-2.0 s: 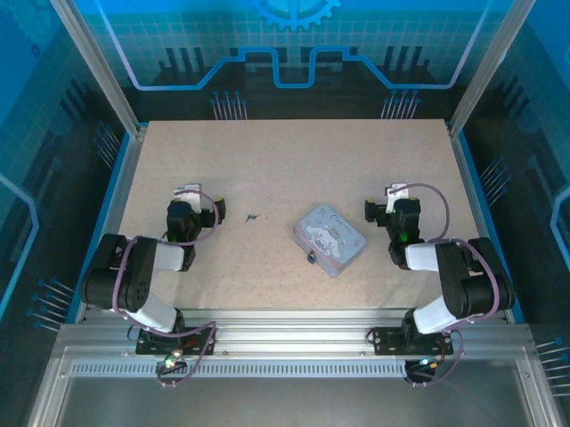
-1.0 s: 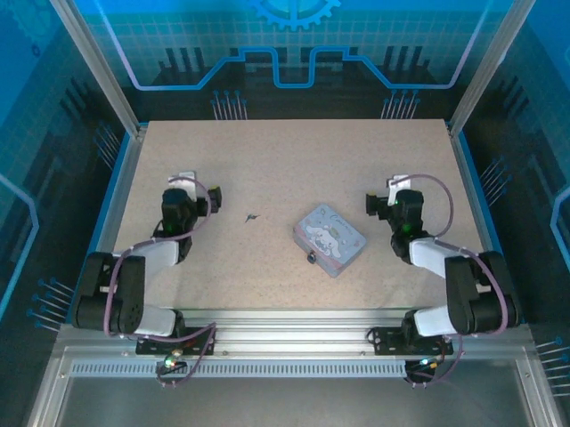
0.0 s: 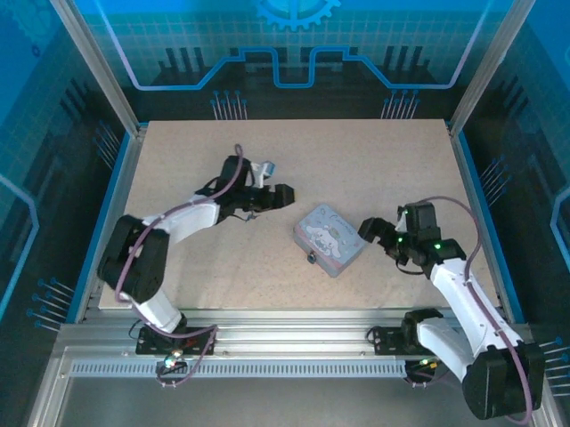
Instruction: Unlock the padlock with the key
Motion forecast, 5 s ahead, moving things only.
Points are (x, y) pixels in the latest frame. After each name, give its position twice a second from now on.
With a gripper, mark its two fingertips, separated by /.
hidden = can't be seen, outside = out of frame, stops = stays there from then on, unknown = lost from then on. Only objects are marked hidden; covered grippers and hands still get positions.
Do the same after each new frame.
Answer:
light blue cartoon tin box: (330, 240) (326, 238) (323, 236) (317, 222) (313, 212) stops
small metal padlock: (312, 258) (313, 258) (314, 259) (316, 245) (313, 235) stops
robot's left gripper: (279, 202)/(295, 198) (304, 221)/(316, 218) (294, 229)/(304, 227) (287, 224)/(297, 222) (283, 217)/(295, 213) (274, 212)/(288, 207) (249, 218)/(261, 215) (249, 212)/(257, 210) (246, 217)/(253, 216) (249, 215)/(249, 215) (250, 213)/(250, 213)
robot's right gripper: (362, 231)/(384, 246) (350, 245)/(367, 258) (341, 236)/(354, 245) (331, 209)/(344, 215) (326, 199)/(340, 205) (326, 201)/(342, 208) (331, 200)/(349, 203) (338, 228)/(357, 230) (341, 233)/(359, 236) stops

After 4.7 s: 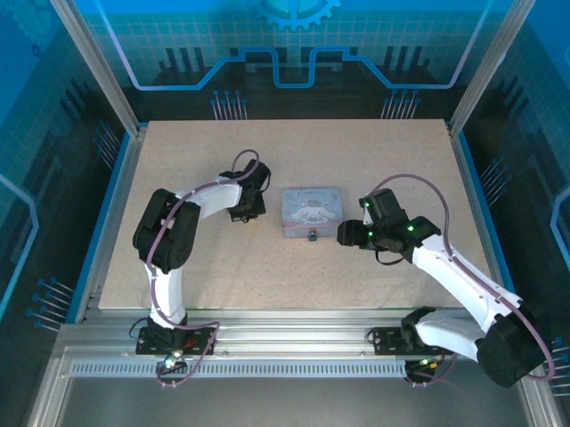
small silver keys on a ring: hidden hidden hidden hidden hidden (305, 209) (307, 208) (311, 206) (314, 203) stops
robot's left gripper: (249, 215)/(249, 215) (254, 205)/(254, 205) (281, 208)/(281, 208) (296, 213)/(296, 213) (298, 212)/(298, 212) (284, 208)/(302, 204) (296, 217)/(309, 213) (309, 207)/(312, 207) (312, 209)/(313, 208) (313, 211)/(313, 210) (312, 214)/(312, 214)
robot's right gripper: (342, 235)/(361, 238) (336, 231)/(353, 233) (318, 222)/(327, 223) (300, 224)/(308, 224) (302, 219)/(302, 219) (311, 220)/(311, 220) (312, 223)/(313, 223) (307, 219)/(307, 219) (314, 205)/(314, 205) (319, 201)/(320, 201) (325, 205)/(325, 205)

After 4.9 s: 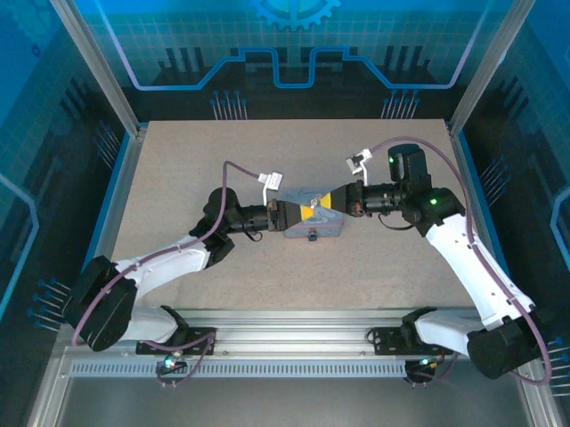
small silver keys on a ring: (315, 203) (317, 209) (315, 218) (317, 226) (320, 232) (320, 231) (318, 224) (319, 211) (320, 201) stops
robot's left gripper: (312, 212)/(312, 212) (311, 212)/(311, 212) (306, 222)/(306, 222) (311, 232)/(311, 232) (313, 233)/(313, 233) (314, 233)/(314, 233) (311, 229)/(315, 230) (300, 208)/(310, 208) (310, 198)/(317, 196) (314, 197)/(319, 196) (315, 198)/(318, 197)
robot's right gripper: (323, 203)/(323, 203) (330, 216)/(334, 217) (335, 219)/(342, 220) (325, 216)/(329, 214) (321, 226)/(323, 223) (320, 227)/(321, 226) (323, 227)/(323, 227) (328, 209)/(328, 209) (324, 199)/(324, 199) stops

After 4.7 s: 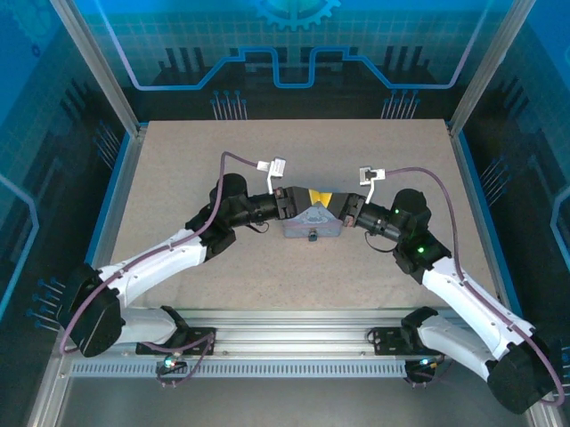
small silver keys on a ring: (320, 201) (319, 202) (318, 203) (317, 207) (316, 213) (317, 214) (317, 214) (318, 213) (318, 213) (320, 214) (328, 214)
robot's left gripper: (314, 197)/(319, 196) (315, 197)/(318, 197) (315, 197)/(317, 197) (314, 201)/(314, 201) (310, 205)/(310, 205) (313, 210)/(313, 210) (314, 208)/(314, 208) (316, 210)/(316, 210) (316, 209)/(316, 209) (312, 207)/(318, 206) (285, 218)/(298, 216)
robot's right gripper: (322, 196)/(322, 196) (323, 198)/(323, 198) (324, 200)/(324, 200) (326, 204)/(330, 205) (332, 211)/(338, 211) (322, 213)/(326, 211) (318, 216)/(320, 214) (318, 215)/(321, 213) (321, 213)/(321, 213) (323, 214)/(323, 214) (335, 212)/(335, 212)

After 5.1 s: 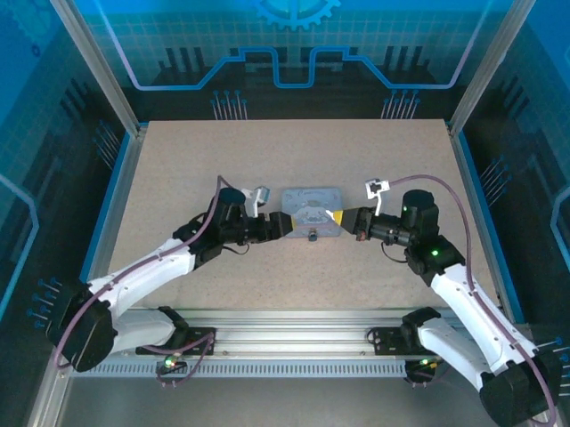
small silver keys on a ring: (331, 214) (324, 221) (321, 224) (320, 225) (321, 224) (322, 219) (322, 217) (322, 218) (323, 218) (323, 218) (340, 208)
robot's left gripper: (282, 228)/(295, 224) (297, 217)/(307, 215) (316, 217)/(319, 217) (320, 220)/(321, 220) (320, 221)/(320, 221) (321, 215)/(321, 215) (321, 214)/(321, 214) (321, 214)/(321, 214) (321, 215)/(321, 215) (321, 215)/(321, 215) (300, 211)/(309, 209)
robot's right gripper: (336, 214)/(336, 214) (328, 221)/(328, 221) (324, 224)/(324, 224) (324, 223)/(324, 223) (324, 221)/(327, 220) (326, 219)/(328, 217) (325, 218)/(326, 218) (325, 219)/(326, 218) (327, 219)/(327, 219) (327, 219)/(327, 219) (342, 210)/(343, 210)

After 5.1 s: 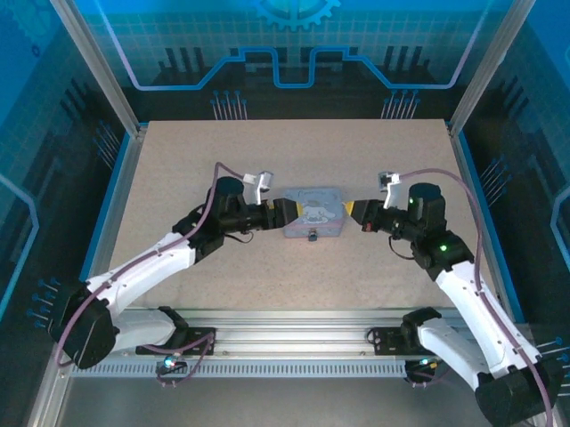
small metal padlock: (313, 236) (313, 236) (311, 236) (304, 237) (301, 237) stops
robot's left gripper: (289, 212)/(301, 210) (266, 225)/(285, 220) (275, 222)/(293, 216) (272, 212)/(287, 206) (260, 215)/(283, 206) (269, 245)/(292, 245) (287, 242)/(312, 247) (298, 236)/(320, 242) (304, 236)/(319, 239) (306, 236)/(320, 239) (306, 235)/(315, 237)
robot's right gripper: (349, 205)/(349, 205) (369, 195)/(369, 195) (354, 200)/(355, 200) (340, 210)/(340, 210) stops

